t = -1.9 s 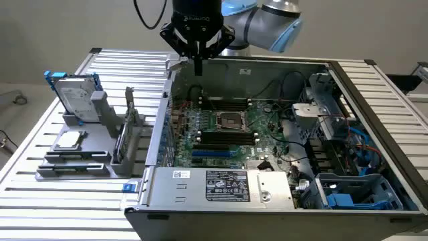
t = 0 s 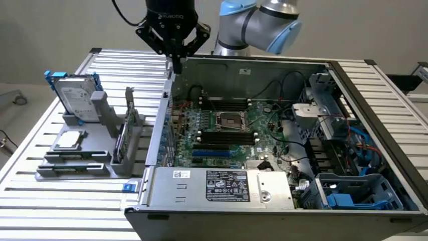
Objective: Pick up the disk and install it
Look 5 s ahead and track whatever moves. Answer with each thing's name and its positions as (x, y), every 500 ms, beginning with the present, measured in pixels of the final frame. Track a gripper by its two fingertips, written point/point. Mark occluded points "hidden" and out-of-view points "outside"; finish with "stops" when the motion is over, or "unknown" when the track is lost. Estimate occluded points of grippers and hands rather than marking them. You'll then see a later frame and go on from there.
gripper: (179, 75)/(179, 75) (168, 74)/(168, 74) (158, 71)/(157, 71) (148, 67)/(148, 67) (139, 65)/(139, 65) (129, 64)/(129, 64) (121, 65)/(120, 65) (112, 65)/(111, 65) (104, 65)/(104, 65) (96, 63)/(95, 63) (88, 61)/(88, 61)

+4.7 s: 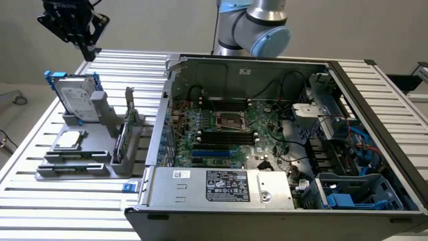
gripper: (93, 62)/(92, 62) (85, 60)/(85, 60) (82, 59)/(82, 59) (76, 57)/(76, 57) (69, 57)/(68, 57) (66, 58)/(65, 58) stops

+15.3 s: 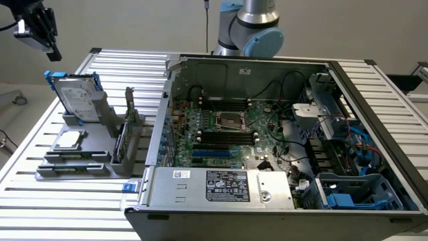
gripper: (59, 63)/(59, 63) (59, 62)/(57, 66) (60, 60)/(56, 69) (62, 60)/(55, 72) (63, 63)/(56, 76) (64, 67)/(57, 80) (65, 71)/(58, 84) (66, 74)/(59, 87) (68, 77)/(60, 90) (69, 80)/(62, 93) (70, 83)/(63, 96)

